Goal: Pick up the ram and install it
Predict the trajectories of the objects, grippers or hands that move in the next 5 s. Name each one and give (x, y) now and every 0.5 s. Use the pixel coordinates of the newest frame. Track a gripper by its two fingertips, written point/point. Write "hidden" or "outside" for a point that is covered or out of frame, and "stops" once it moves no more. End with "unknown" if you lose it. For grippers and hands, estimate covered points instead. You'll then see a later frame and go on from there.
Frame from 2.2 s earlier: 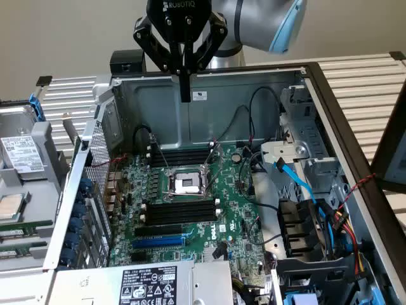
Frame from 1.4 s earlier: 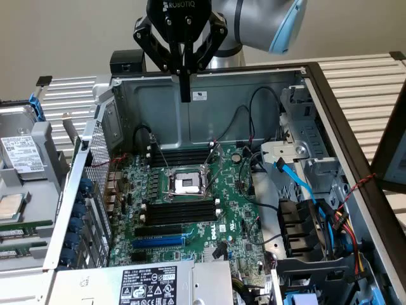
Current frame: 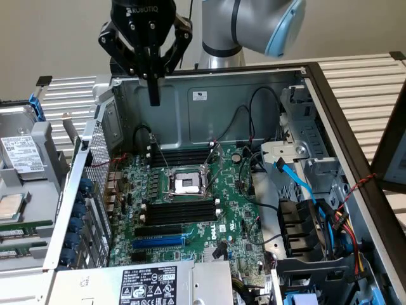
black Robotiq gripper: (153, 105)/(158, 105) (138, 108)/(143, 108) (124, 111)/(129, 110) (110, 114)/(115, 113) (95, 116)/(100, 115) (80, 118)/(85, 117) (66, 121)/(71, 120) (52, 124)/(57, 124) (37, 128)/(42, 127) (22, 131)/(27, 130) (10, 134)/(13, 133)

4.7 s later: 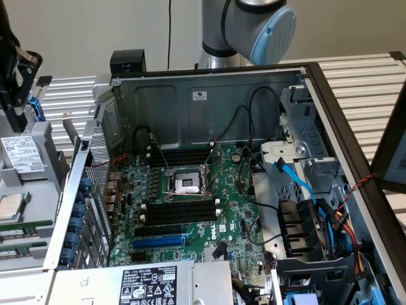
black Robotiq gripper: (16, 132)/(22, 132) (6, 135)/(8, 134) outside outside outside outside outside outside outside outside outside

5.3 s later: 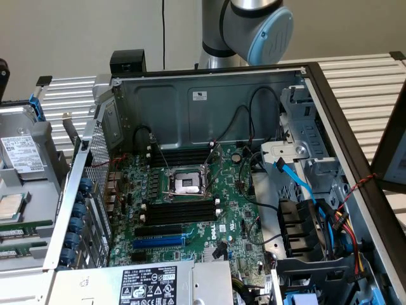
black Robotiq gripper: outside outside outside outside (0, 161)/(1, 158) (0, 163)/(2, 159) (0, 166)/(3, 161) (0, 170)/(4, 163) (0, 175)/(5, 165) (0, 179)/(4, 169) (0, 184)/(3, 172)

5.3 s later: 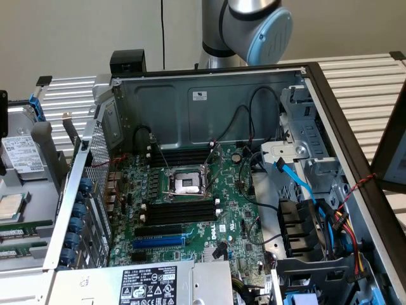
black Robotiq gripper: (0, 187)/(2, 175) (0, 193)/(1, 180) (0, 197)/(2, 184) (0, 200)/(3, 187) (0, 203)/(4, 190) (0, 208)/(4, 193) (0, 212)/(4, 197) (0, 214)/(7, 200) (0, 218)/(7, 204) (0, 233)/(5, 218) (3, 245)/(9, 229)

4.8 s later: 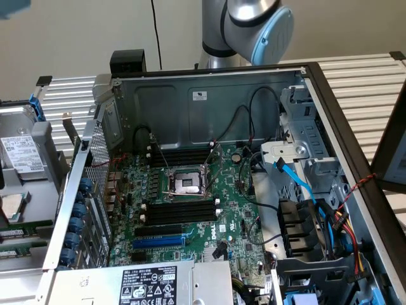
black Robotiq gripper: (0, 243)/(4, 227) (9, 247)/(15, 231) (15, 250)/(22, 234) (19, 251)/(25, 235) (21, 253)/(27, 237) (22, 254)/(27, 237) (22, 254)/(28, 237) (21, 254)/(27, 238) stops

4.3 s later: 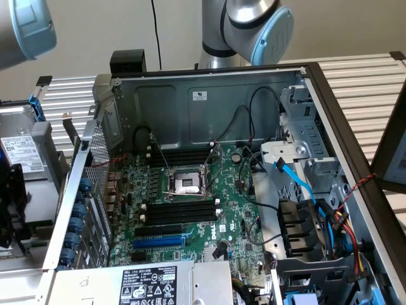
black Robotiq gripper: (21, 255)/(27, 239) (20, 256)/(27, 238) (20, 256)/(26, 239) (21, 255)/(25, 241) (22, 253)/(25, 245) (22, 252)/(24, 247) (22, 251)/(23, 247) stops

